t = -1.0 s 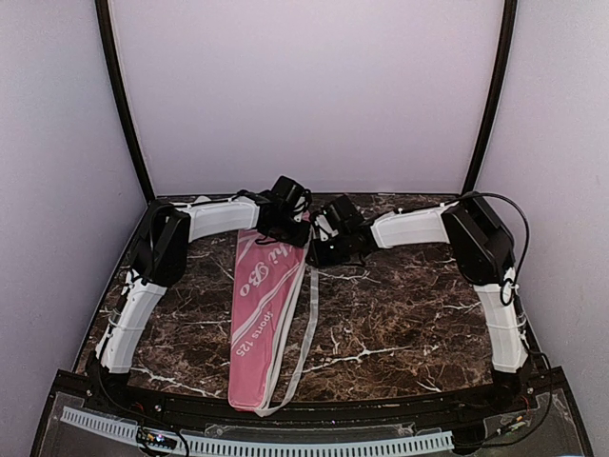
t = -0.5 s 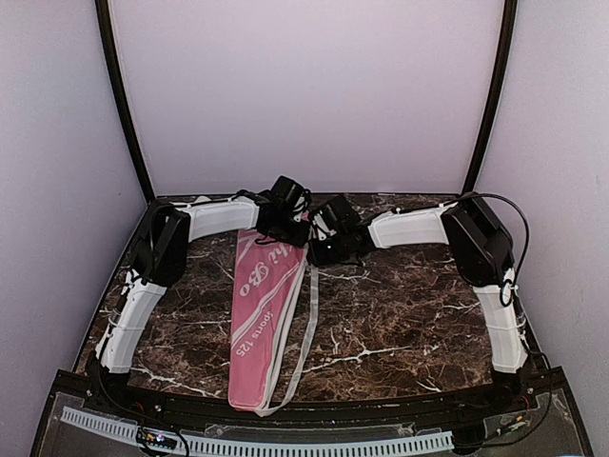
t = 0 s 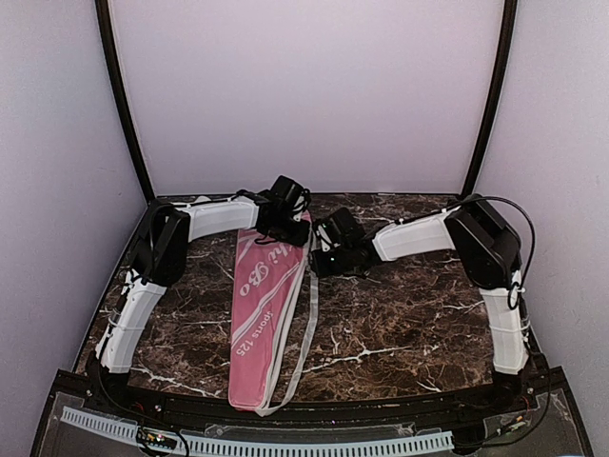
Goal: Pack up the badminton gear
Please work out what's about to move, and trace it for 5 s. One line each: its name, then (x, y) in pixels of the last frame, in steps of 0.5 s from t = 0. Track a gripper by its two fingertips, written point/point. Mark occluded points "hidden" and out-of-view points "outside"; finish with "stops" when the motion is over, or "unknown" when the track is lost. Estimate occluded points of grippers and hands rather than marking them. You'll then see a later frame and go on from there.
pink racket bag: (267, 298) (267, 298) (267, 297) (266, 295) (266, 294) (266, 294) (268, 293) (275, 287) (276, 285) (276, 284) (274, 280)
robot's left gripper: (299, 239)/(306, 240) (299, 239)/(306, 240) (299, 239)/(306, 240) (299, 237)/(305, 239) (296, 236)/(302, 237) (295, 237)/(301, 237) (294, 235)/(303, 236) (275, 248)/(288, 250) (293, 269)/(305, 272) (297, 265)/(303, 266) (293, 256)/(299, 257)
robot's right gripper: (313, 268)/(318, 267) (307, 263)/(314, 262) (304, 265)/(311, 264) (305, 263)/(308, 262) (308, 265)/(308, 265) (304, 278)/(304, 278) (303, 294)/(303, 294) (311, 284)/(311, 284) (309, 283)/(309, 283) (308, 298)/(308, 298) (306, 335)/(307, 335)

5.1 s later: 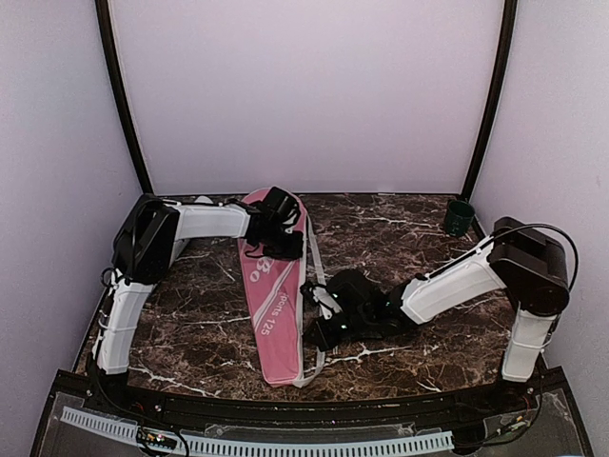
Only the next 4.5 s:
robot's left gripper: (293, 255)/(299, 255) (281, 246)/(293, 246) (244, 276)/(264, 277) (270, 312)/(282, 313) (277, 310)/(286, 310) (280, 309)/(287, 308) (284, 308)/(290, 307) (286, 308)/(292, 307) (286, 304)/(299, 304) (255, 267)/(288, 270)
robot's right gripper: (305, 339)/(305, 338) (304, 340)/(305, 340) (301, 326)/(301, 326) (300, 326)/(300, 326) (302, 339)/(303, 339) (308, 351)/(308, 351) (317, 360)/(318, 360) (316, 371)/(317, 371) (312, 364)/(319, 358) (329, 302)/(345, 294)

